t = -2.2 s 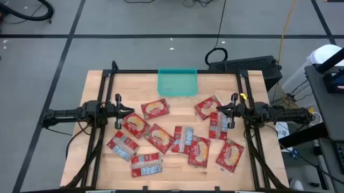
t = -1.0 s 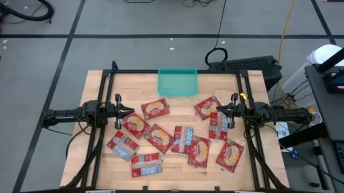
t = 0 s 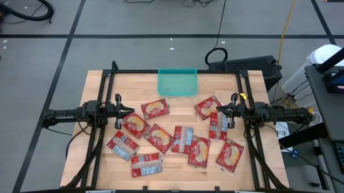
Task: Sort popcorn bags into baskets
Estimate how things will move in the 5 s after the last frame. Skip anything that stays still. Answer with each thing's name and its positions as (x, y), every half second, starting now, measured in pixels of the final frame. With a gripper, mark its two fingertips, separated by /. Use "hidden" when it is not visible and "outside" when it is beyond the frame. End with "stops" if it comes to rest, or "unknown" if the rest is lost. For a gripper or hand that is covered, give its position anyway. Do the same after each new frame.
robot's left gripper: (135, 110)/(135, 112) (135, 110)/(135, 112) (135, 110)/(135, 112) (135, 110)/(135, 111) (134, 108)/(134, 110) (126, 98)/(126, 100) (119, 88)/(119, 90) (137, 99)/(137, 101) (144, 112)/(145, 117) (147, 115)/(148, 122) (150, 119)/(150, 121)

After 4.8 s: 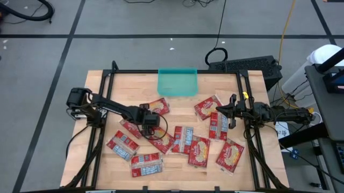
red popcorn bag: (155, 108) (157, 110) (161, 112) (164, 113) (165, 123) (168, 136) (169, 138) (170, 137) (171, 135) (169, 128) (165, 131)
robot's left gripper: (150, 117)/(150, 122) (150, 117)/(150, 118) (154, 113)/(154, 113) (157, 109)/(157, 109) (162, 120)/(162, 120) (164, 131)/(164, 131) (165, 131)/(165, 131) (166, 128)/(166, 128) (167, 121)/(167, 121) (165, 115)/(165, 116) (164, 116)/(164, 116)
robot's right gripper: (215, 110)/(215, 109) (215, 107)/(215, 107) (205, 108)/(205, 107) (183, 114)/(183, 113) (177, 117)/(178, 112) (174, 127)/(173, 119) (172, 132)/(168, 124) (172, 138)/(165, 132) (168, 132)/(166, 130) (166, 124)/(166, 124) (168, 127)/(168, 127)

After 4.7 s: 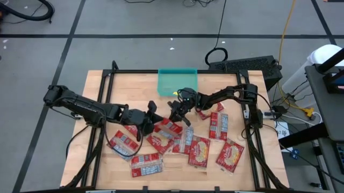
red popcorn bag: (168, 129) (163, 132) (163, 132) (165, 129) (166, 125) (167, 113) (169, 94) (168, 78) (168, 72) (170, 74) (169, 78)
robot's left gripper: (164, 118)/(164, 118) (162, 116)/(163, 118) (156, 120)/(161, 125) (158, 122)/(162, 125) (163, 118)/(163, 118) (164, 104)/(165, 104) (165, 86)/(165, 86) (160, 66)/(160, 66) (162, 64)/(162, 64) (165, 69)/(165, 69) (164, 72)/(164, 72)
robot's right gripper: (167, 123)/(167, 123) (167, 128)/(167, 128) (172, 121)/(172, 120) (178, 124)/(178, 118) (179, 124)/(180, 117) (179, 112)/(181, 105) (179, 109)/(180, 101) (179, 89)/(183, 81) (184, 87)/(187, 80) (188, 90)/(191, 83) (189, 91)/(193, 85)

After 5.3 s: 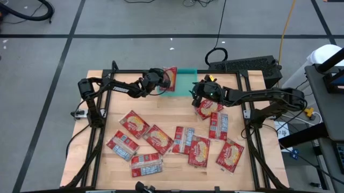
robot's left gripper: (163, 72)/(164, 73) (163, 72)/(166, 73) (174, 73)/(176, 75) (174, 73)/(176, 76) (174, 77)/(175, 77) (172, 81)/(172, 81) (171, 77)/(171, 77) (159, 81)/(160, 81) (156, 82)/(156, 82) (159, 86)/(159, 86) (162, 86)/(163, 86)
robot's right gripper: (189, 90)/(193, 83) (189, 90)/(193, 84) (189, 99)/(192, 92) (199, 102)/(202, 95) (202, 98)/(206, 91) (202, 96)/(206, 90) (190, 89)/(193, 84) (176, 86)/(177, 83) (173, 80)/(174, 78) (176, 83)/(176, 83) (176, 84)/(176, 84)

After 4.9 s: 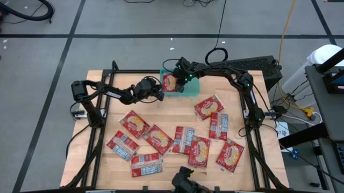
red popcorn bag: (209, 107) (209, 107) (209, 107) (209, 107) (209, 107) (207, 106) (200, 114) (198, 115) (197, 116) (195, 116) (189, 114)
robot's left gripper: (162, 86)/(163, 86) (162, 83)/(162, 83) (164, 88)/(165, 88) (168, 101)/(169, 102) (176, 104)/(178, 108) (187, 111)/(188, 115) (187, 121)/(186, 125) (187, 119)/(186, 126) (191, 121)/(190, 124) (192, 122)/(192, 122) (185, 108)/(185, 108)
robot's right gripper: (176, 83)/(176, 83) (176, 79)/(176, 79) (194, 102)/(194, 102) (203, 117)/(204, 114) (200, 120)/(202, 113) (201, 119)/(201, 119) (199, 128)/(199, 128) (198, 127)/(198, 127) (198, 127)/(198, 127) (201, 121)/(202, 119) (203, 117)/(204, 112)

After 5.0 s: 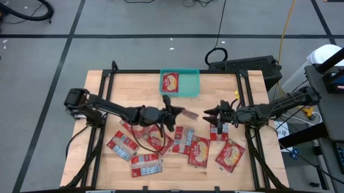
red popcorn bag: (189, 114) (187, 103) (187, 102) (185, 94) (191, 93) (191, 88) (186, 90) (181, 89) (179, 78) (177, 72) (179, 75)
robot's left gripper: (185, 108)/(185, 108) (181, 98)/(181, 98) (181, 97)/(181, 98) (177, 90)/(178, 93) (173, 87)/(177, 93) (175, 82)/(178, 87) (176, 79)/(178, 81) (177, 82)/(179, 84) (175, 76)/(175, 76) (173, 65)/(173, 65) (174, 68)/(175, 68)
robot's right gripper: (203, 117)/(204, 112) (194, 110)/(197, 104) (189, 104)/(190, 102) (191, 95)/(191, 95) (195, 93)/(195, 93) (197, 86)/(197, 86) (191, 89)/(191, 88) (185, 91)/(185, 91) (185, 91)/(186, 89) (185, 91)/(187, 88) (186, 90)/(188, 86)

